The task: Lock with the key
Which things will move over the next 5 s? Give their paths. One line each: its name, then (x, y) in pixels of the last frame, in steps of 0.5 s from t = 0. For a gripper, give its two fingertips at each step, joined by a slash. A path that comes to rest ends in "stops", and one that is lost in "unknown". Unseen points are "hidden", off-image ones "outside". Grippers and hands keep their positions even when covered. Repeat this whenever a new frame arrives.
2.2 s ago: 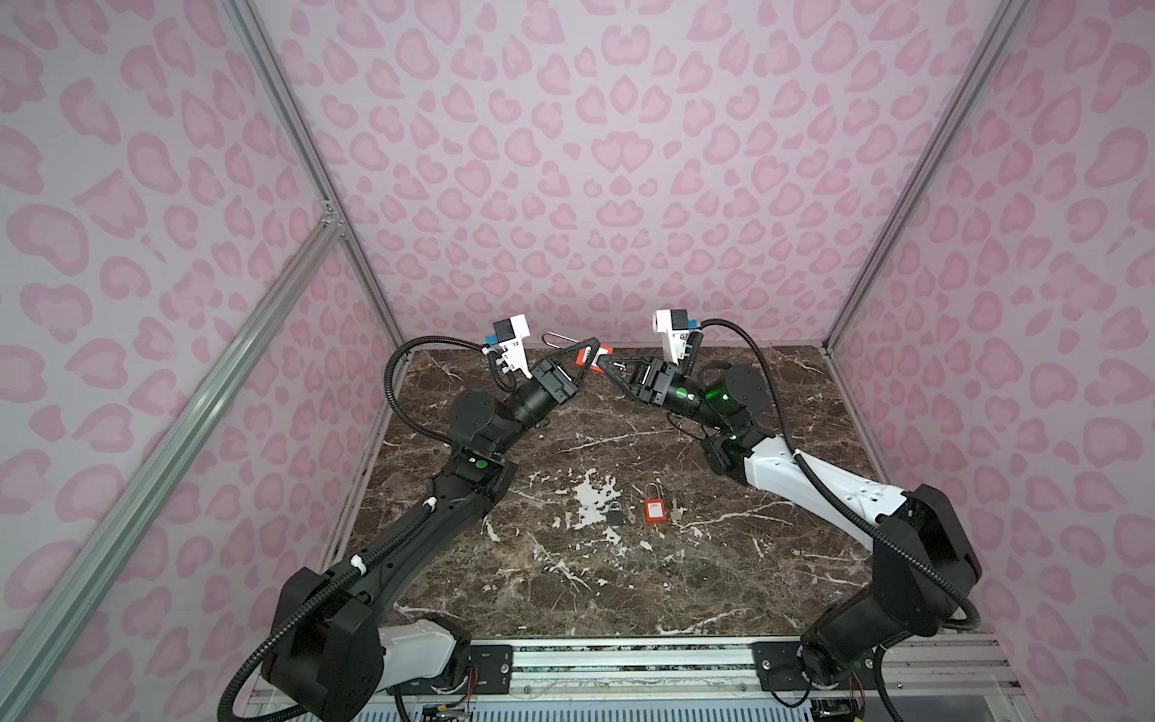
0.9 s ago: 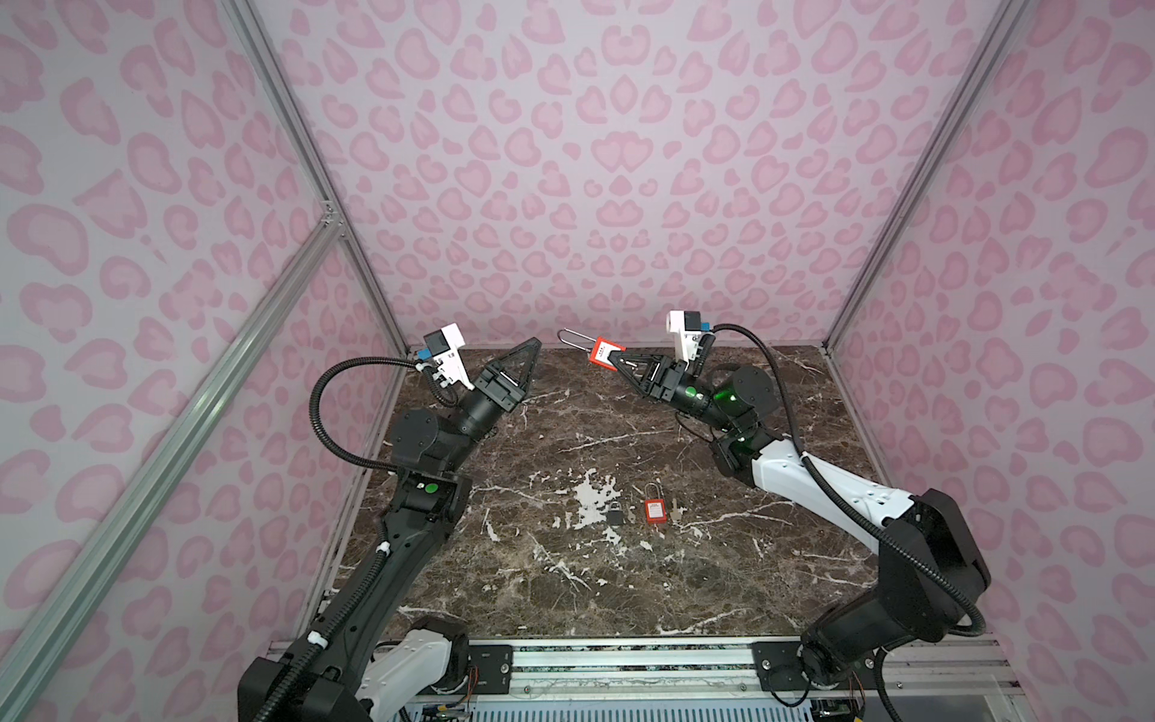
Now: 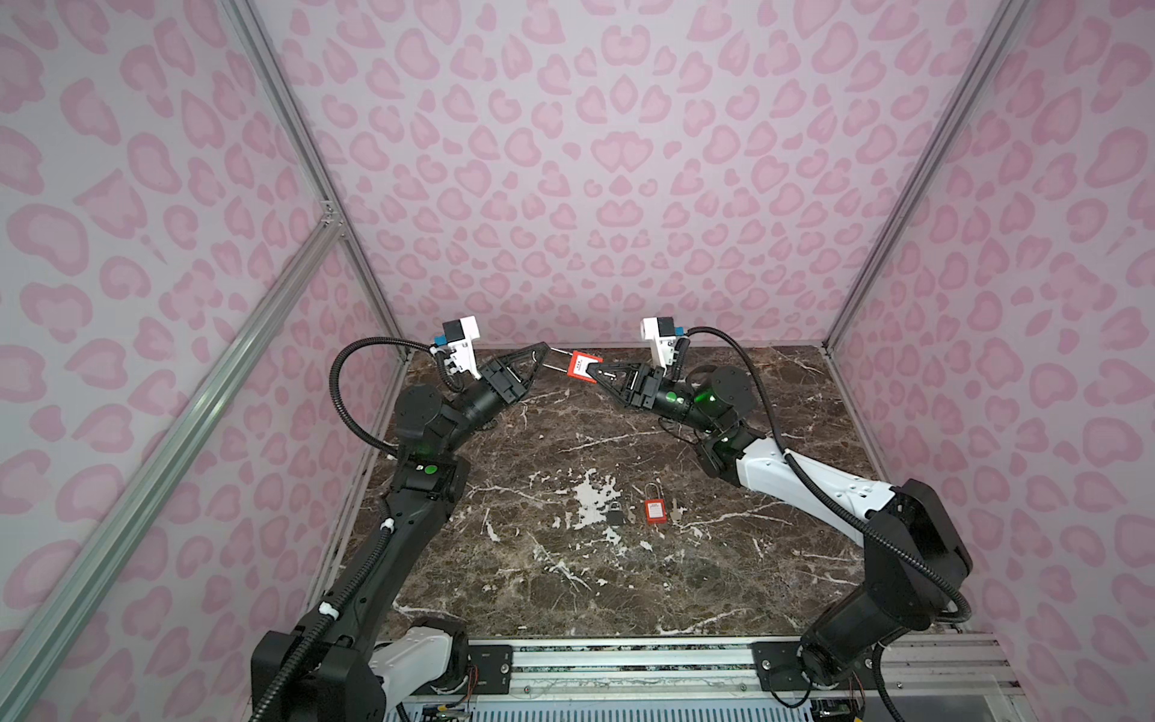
robot's left gripper: (545, 349)/(547, 346) (545, 349)/(545, 349) (546, 349)/(546, 349) (551, 365)/(555, 358) stops

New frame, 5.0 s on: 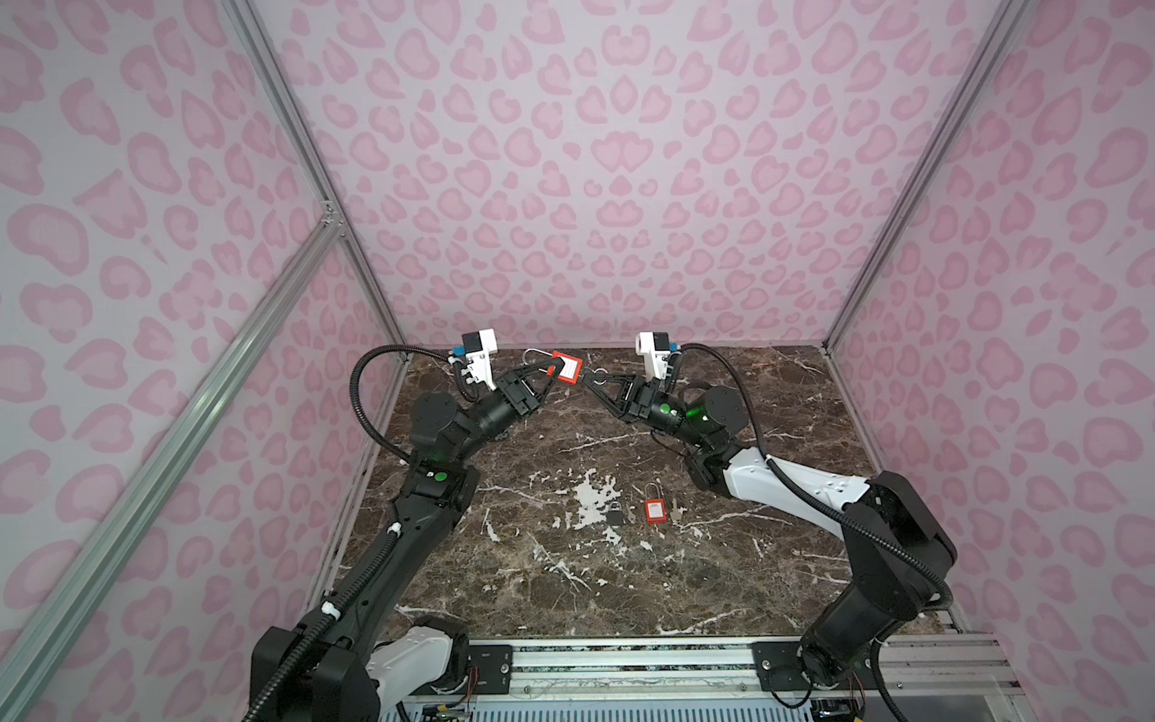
red padlock: (558, 365) (543, 359) (568, 376) (623, 427) (681, 485) (695, 505) stops
small metal key: (588, 377) (594, 377) (636, 382) (690, 398) (745, 417) (755, 424) (754, 426) (753, 426) (755, 426) (758, 426) (754, 464)
robot's left gripper: (559, 363)/(560, 361) (542, 356)/(544, 353) (562, 370)/(564, 367) (634, 419)/(638, 417) (689, 485)/(695, 484) (699, 506)/(705, 504) (696, 507)/(703, 506) (697, 506)/(704, 505) (693, 504)/(705, 503) (687, 499)/(701, 497) (684, 480)/(699, 477)
robot's right gripper: (586, 377)/(586, 377) (596, 381)/(596, 381) (641, 383)/(641, 384) (702, 407)/(702, 407) (756, 425)/(756, 425) (761, 428)/(762, 428) (760, 432)/(760, 432) (760, 432)/(761, 432) (762, 432)/(762, 433) (764, 432)/(764, 432) (758, 468)/(758, 469)

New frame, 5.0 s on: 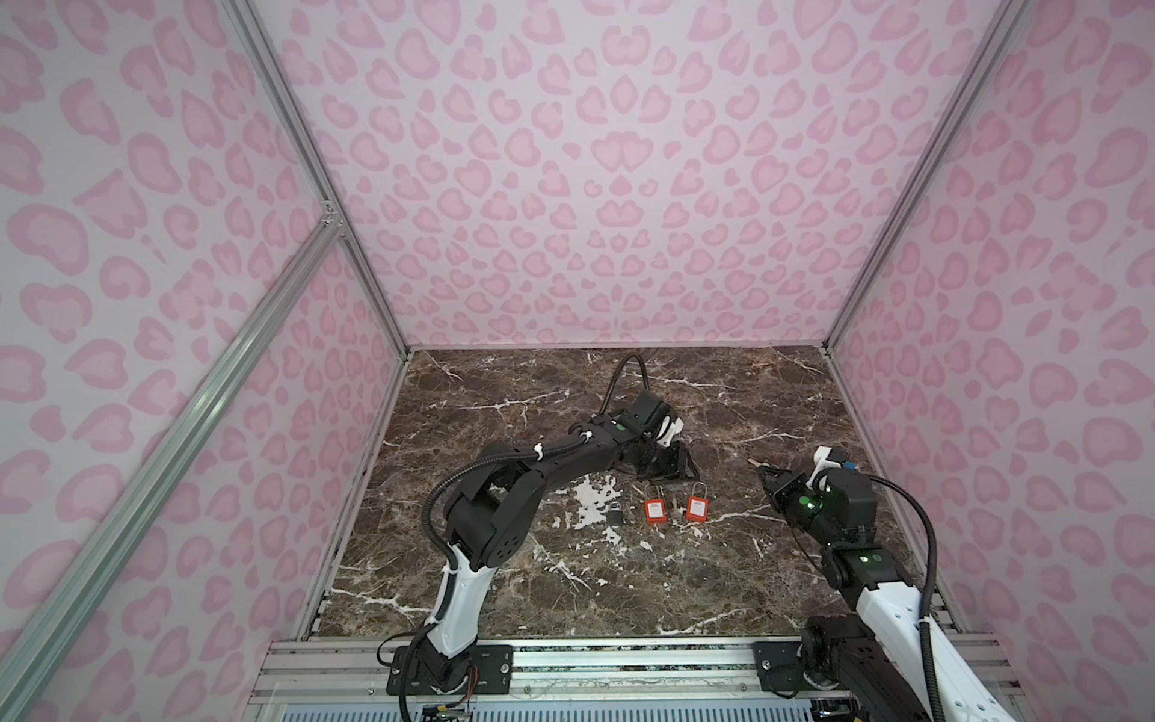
small metal key: (754, 464) (731, 500) (718, 507) stops
robot's right gripper: (758, 468)/(758, 469) (735, 503)/(736, 503) (723, 507)/(723, 507) (717, 504)/(717, 505) (723, 510)/(723, 511) (721, 507)/(733, 527) (745, 499)/(761, 527) (737, 497)/(752, 523) (719, 500)/(734, 524) (750, 500)/(764, 528) (732, 493)/(746, 520)

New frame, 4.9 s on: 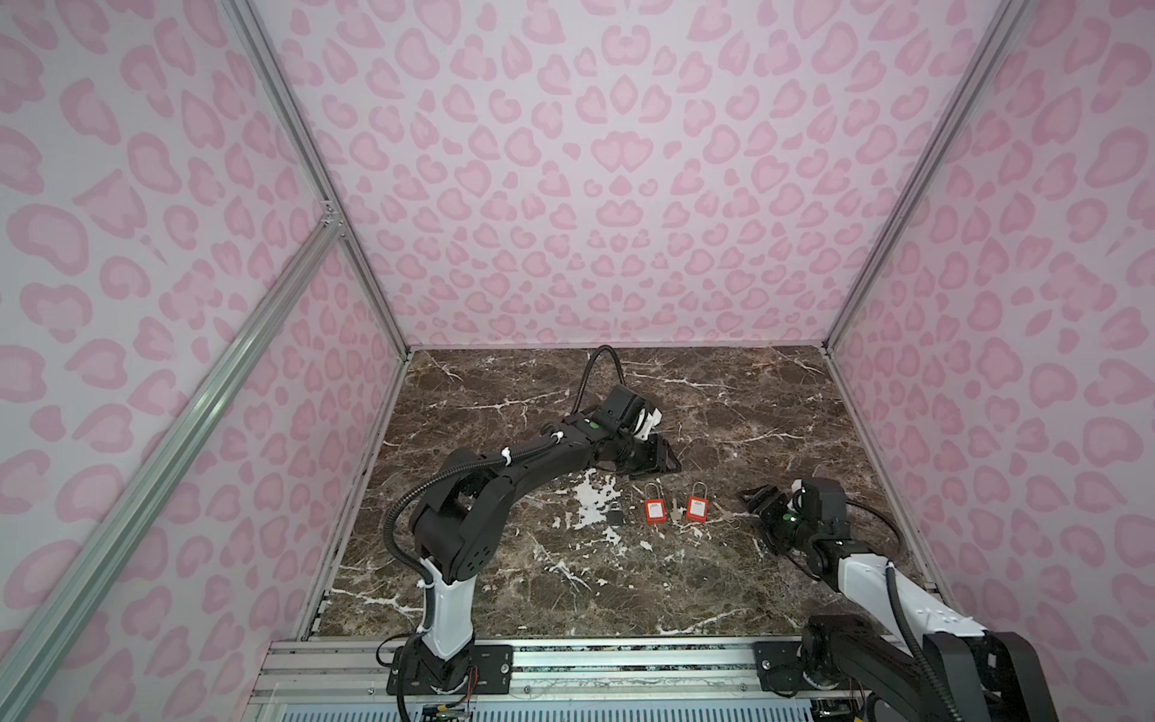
robot's left gripper: (665, 473)/(682, 469) (665, 472)/(681, 469) (662, 469)/(679, 465) (657, 472)/(674, 468) (651, 467)/(667, 462) (622, 453)/(658, 444) (518, 393)/(567, 397) (441, 448)/(491, 444) (423, 463)/(468, 452) (444, 443)/(485, 440) (450, 442)/(492, 440)
robot's right gripper: (738, 495)/(752, 522) (711, 497)/(727, 521) (715, 478)/(731, 502) (689, 475)/(705, 495) (682, 468)/(697, 487) (699, 434)/(722, 456) (748, 452)/(786, 467) (803, 442)/(850, 462) (794, 446)/(841, 462) (765, 435)/(811, 441) (768, 435)/(814, 443)

